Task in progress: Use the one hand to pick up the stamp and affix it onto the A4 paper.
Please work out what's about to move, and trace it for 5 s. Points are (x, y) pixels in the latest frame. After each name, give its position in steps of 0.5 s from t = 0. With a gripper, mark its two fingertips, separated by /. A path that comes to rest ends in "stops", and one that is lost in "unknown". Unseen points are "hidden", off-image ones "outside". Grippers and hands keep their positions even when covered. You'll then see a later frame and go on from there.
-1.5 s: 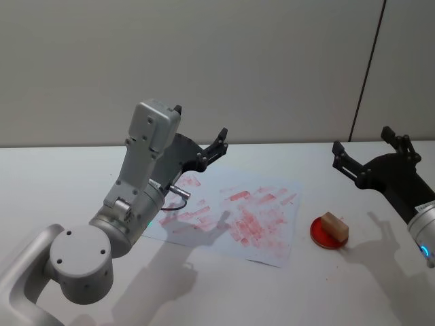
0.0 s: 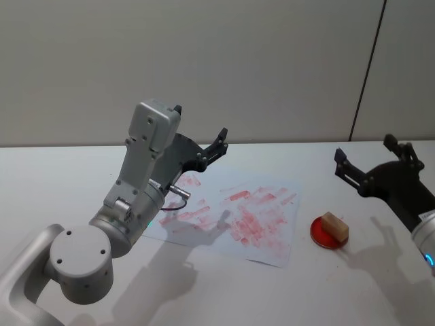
wooden stamp: (334, 228) (334, 228) (334, 228) (334, 228) (334, 228) (335, 226) (335, 217) (319, 195) (293, 197) (276, 216) (271, 216)
robot's right gripper: (341, 161)/(386, 147) (347, 198)/(391, 183) (337, 221)/(378, 204) (326, 232)/(364, 213) (323, 235)/(357, 217) (330, 231)/(347, 222) (334, 227)/(342, 223) (316, 192)/(324, 188) (286, 200)/(294, 195) (270, 223)/(277, 218) (268, 229)/(275, 224)

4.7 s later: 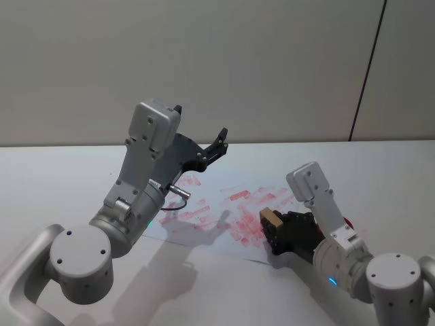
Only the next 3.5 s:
wooden stamp: (271, 222) (271, 212) (271, 203) (285, 195) (319, 200) (342, 213) (344, 219) (342, 222)
robot's right gripper: (267, 226)/(275, 221) (269, 231)/(276, 226) (268, 226)/(276, 221) (276, 194)/(285, 190) (317, 206)/(326, 203) (339, 219)/(348, 216) (341, 224)/(349, 220) (333, 228)/(355, 218)

